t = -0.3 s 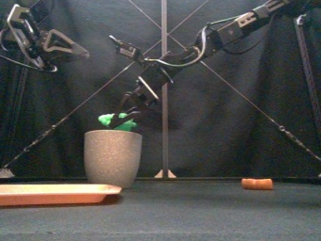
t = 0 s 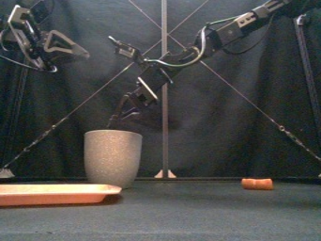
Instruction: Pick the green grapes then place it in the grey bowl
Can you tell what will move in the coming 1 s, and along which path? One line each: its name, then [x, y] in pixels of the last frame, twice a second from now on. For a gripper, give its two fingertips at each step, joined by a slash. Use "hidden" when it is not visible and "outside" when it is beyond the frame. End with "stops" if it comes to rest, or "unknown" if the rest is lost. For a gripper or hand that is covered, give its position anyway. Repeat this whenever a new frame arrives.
right gripper: [107, 127]/[115, 126] [111, 112]/[118, 112] [140, 80]/[144, 85]

